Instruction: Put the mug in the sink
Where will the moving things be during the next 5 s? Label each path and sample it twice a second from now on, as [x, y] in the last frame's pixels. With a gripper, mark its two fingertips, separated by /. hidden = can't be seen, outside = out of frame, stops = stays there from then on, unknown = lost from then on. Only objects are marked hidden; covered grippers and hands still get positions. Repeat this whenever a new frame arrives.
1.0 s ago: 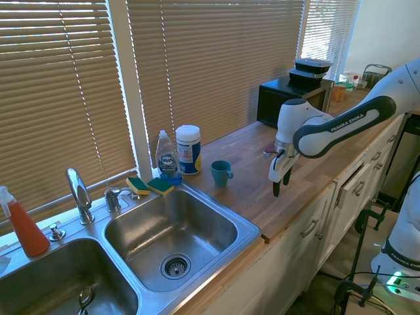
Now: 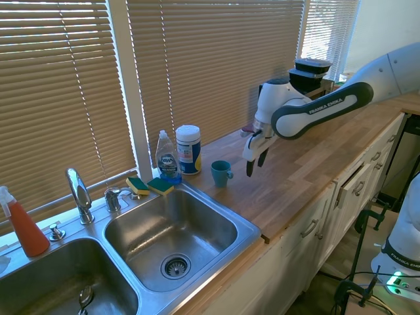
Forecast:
teal mug: [222, 173] [222, 173] [222, 173] [222, 173] [222, 173] [220, 175] [214, 179] [203, 185] [192, 192] [179, 216] [175, 233]
gripper: [257, 167]/[247, 176] [231, 160]/[219, 169] [220, 168]/[207, 176] [221, 177]/[208, 185] [219, 180]/[210, 186] [216, 183]/[211, 186] [212, 183]/[212, 183] [207, 185]/[207, 185] [185, 193]/[185, 193] [171, 228]/[171, 228] [167, 245]/[167, 245]

